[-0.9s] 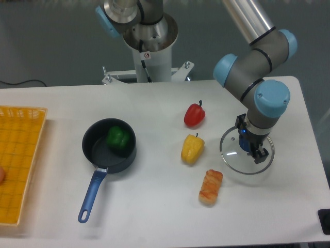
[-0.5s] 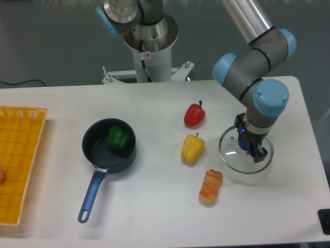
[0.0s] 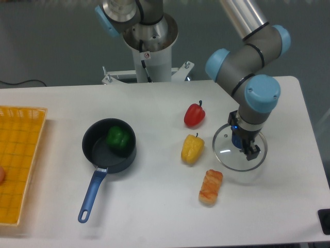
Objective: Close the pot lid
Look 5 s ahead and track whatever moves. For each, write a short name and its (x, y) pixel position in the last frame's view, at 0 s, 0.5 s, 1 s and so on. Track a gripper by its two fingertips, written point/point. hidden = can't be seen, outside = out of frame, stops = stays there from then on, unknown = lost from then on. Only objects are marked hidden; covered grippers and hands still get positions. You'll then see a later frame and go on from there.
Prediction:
glass pot lid with blue knob: (240, 147) (220, 143) (194, 142) (166, 142) (138, 142) (124, 142) (116, 141) (112, 140) (110, 139) stops
gripper: (243, 152)/(235, 137) (225, 149)/(217, 134) (197, 144)/(189, 129) (160, 147)/(152, 132) (136, 148)/(129, 133) (125, 147)/(118, 133) (117, 145)/(111, 131) (114, 144)/(107, 129) (110, 144)/(104, 129) (110, 145)/(103, 130) (108, 145)/(102, 131)

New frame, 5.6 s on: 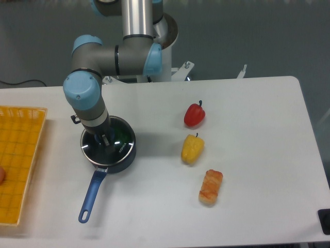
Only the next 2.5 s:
gripper: (108, 146)/(101, 131) (109, 148)/(100, 128) (109, 145)/(98, 122) (128, 138)/(115, 117) (183, 135)/(166, 115) (225, 133)/(213, 109)

